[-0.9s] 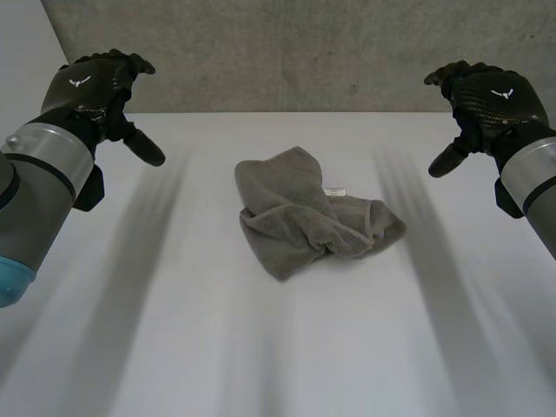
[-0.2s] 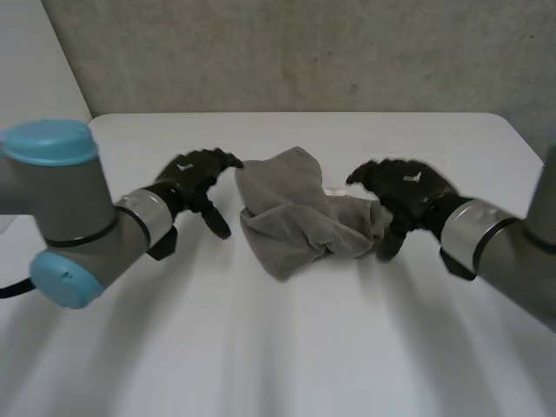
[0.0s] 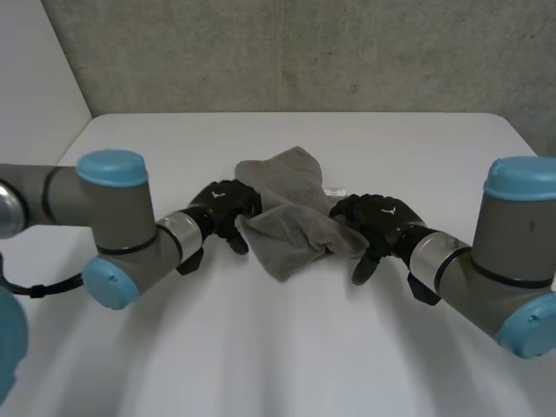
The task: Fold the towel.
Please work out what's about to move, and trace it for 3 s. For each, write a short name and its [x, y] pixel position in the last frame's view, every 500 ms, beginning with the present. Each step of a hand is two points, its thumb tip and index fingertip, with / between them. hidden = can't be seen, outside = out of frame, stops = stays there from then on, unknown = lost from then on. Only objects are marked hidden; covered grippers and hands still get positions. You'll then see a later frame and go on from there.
gray towel: [307, 215] [308, 205] [289, 155] [262, 206] [279, 240] [275, 236] [275, 236]
left robot hand: [243, 250]/[257, 212] [236, 199]/[245, 174] [219, 126]/[225, 109] [212, 218]/[220, 201] [187, 281]/[195, 260] [206, 294]/[217, 262] [212, 288]/[222, 263]
right robot hand: [357, 281]/[331, 215] [349, 205]/[330, 172] [369, 101]/[355, 83] [379, 226]/[362, 205] [383, 275]/[366, 254] [412, 258]/[397, 238] [418, 252]/[402, 234]

